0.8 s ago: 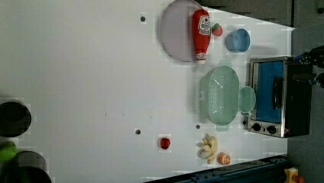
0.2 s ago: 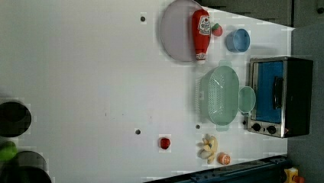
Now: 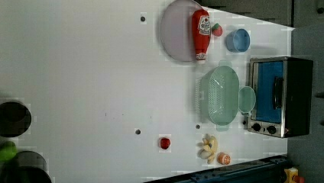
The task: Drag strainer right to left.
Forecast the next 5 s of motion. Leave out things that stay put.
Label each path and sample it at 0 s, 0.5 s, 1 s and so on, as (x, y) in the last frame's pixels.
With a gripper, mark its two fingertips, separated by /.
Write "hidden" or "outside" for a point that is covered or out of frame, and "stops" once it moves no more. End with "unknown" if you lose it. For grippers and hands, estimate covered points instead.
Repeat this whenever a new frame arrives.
green oval strainer: (220, 96) (220, 96) (220, 96) (218, 96) (213, 95) (200, 95) (176, 99) (159, 99) (150, 98) (136, 101) (124, 102)
black robot gripper: (315, 96)/(320, 123) (239, 89)/(247, 112) (220, 90)/(223, 113) (207, 89)/(208, 113) (202, 87)/(204, 112) (187, 86)/(190, 112) (163, 89)/(166, 113) (142, 89)/(146, 113) (127, 89)/(130, 113) (112, 89)/(115, 116) (101, 88)/(102, 117)

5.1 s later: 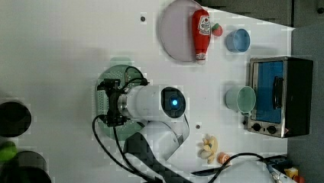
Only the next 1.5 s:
black robot gripper: (98, 88)/(99, 117) (155, 80)/(166, 107) (198, 73)/(216, 100) outside

